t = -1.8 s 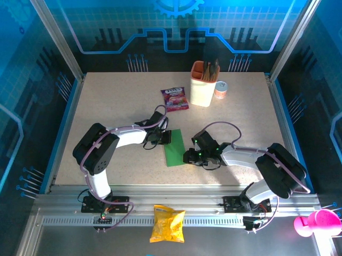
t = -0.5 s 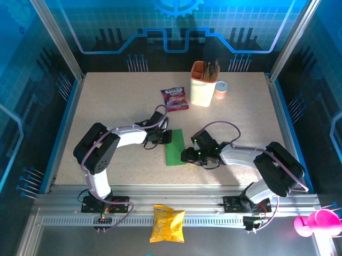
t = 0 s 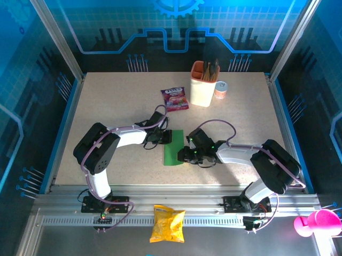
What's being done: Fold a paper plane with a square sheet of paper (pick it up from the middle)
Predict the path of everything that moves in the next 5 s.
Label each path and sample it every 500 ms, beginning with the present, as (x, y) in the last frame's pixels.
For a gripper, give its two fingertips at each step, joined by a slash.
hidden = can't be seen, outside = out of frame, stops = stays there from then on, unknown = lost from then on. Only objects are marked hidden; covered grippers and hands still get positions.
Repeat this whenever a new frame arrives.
robot's left gripper: (170, 139)/(170, 139) (170, 140)/(170, 140) (170, 139)/(170, 139) (170, 140)/(170, 140) (170, 139)/(170, 139) (170, 139)/(170, 139) (170, 139)/(170, 139) (171, 135)/(171, 135) (162, 134)/(170, 133) (163, 139)/(168, 138) (167, 140)/(170, 140)
robot's right gripper: (178, 158)/(183, 160) (176, 156)/(183, 158) (175, 156)/(184, 158) (173, 158)/(184, 159) (173, 159)/(184, 161) (172, 158)/(183, 160) (173, 158)/(184, 159) (182, 152)/(192, 154) (186, 149)/(196, 150) (189, 160)/(194, 161) (185, 162)/(190, 163)

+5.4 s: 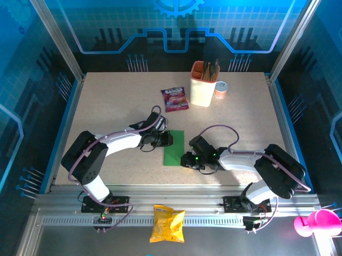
robot's right gripper: (182, 163)/(186, 164) (181, 163)/(186, 164) (183, 163)/(185, 164) (182, 163)/(185, 164) (177, 159)/(182, 160) (175, 159)/(184, 161) (175, 158)/(184, 160) (175, 157)/(184, 158) (175, 156)/(184, 158) (176, 157)/(184, 158) (179, 154)/(186, 156)

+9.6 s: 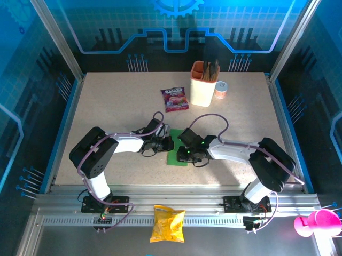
robot's left gripper: (173, 147)/(173, 147) (173, 147)/(173, 147) (169, 147)/(173, 146) (167, 151)/(168, 151) stops
robot's right gripper: (180, 158)/(186, 159) (179, 156)/(182, 157) (178, 155)/(180, 156) (178, 156)/(180, 156) (177, 156)/(177, 156) (175, 152)/(180, 154) (178, 156)/(185, 158) (179, 156)/(183, 157) (174, 155)/(180, 157) (173, 148)/(180, 150) (176, 145)/(180, 146)

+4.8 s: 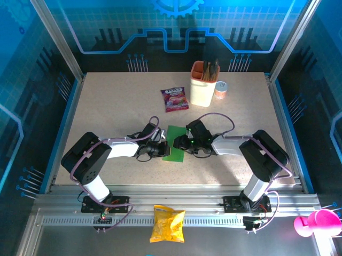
green folded paper: (175, 144) (176, 145) (176, 146) (177, 146) (176, 146) (178, 147) (180, 150) stops
robot's left gripper: (169, 153)/(169, 153) (165, 152)/(170, 151) (171, 158)/(179, 162) (172, 159)/(181, 165) (176, 159)/(180, 161) (180, 161)/(180, 161) (181, 163)/(181, 163) (180, 161)/(180, 161) (178, 158)/(178, 158) (175, 155)/(175, 156) (174, 155)/(175, 155)
robot's right gripper: (174, 145)/(181, 148) (177, 146)/(178, 146) (179, 147)/(179, 147) (179, 146)/(180, 147) (179, 146)/(180, 147) (179, 145)/(183, 147) (181, 134)/(182, 134) (181, 143)/(181, 143) stops

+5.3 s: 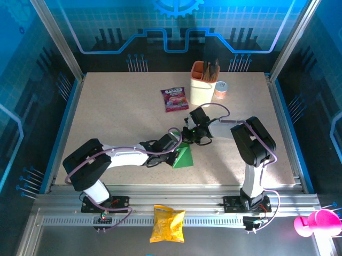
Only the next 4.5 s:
robot's left gripper: (174, 155)/(174, 155) (173, 155)/(173, 155) (173, 155)/(173, 155) (174, 154)/(174, 154) (174, 154)/(175, 154) (175, 154)/(175, 154) (168, 148)/(172, 150) (173, 158)/(174, 158) (176, 161)/(177, 161) (176, 162)/(176, 162)
robot's right gripper: (180, 142)/(180, 142) (180, 141)/(180, 142) (180, 141)/(180, 141) (180, 134)/(180, 134) (181, 154)/(181, 154) (181, 154)/(181, 154) stops

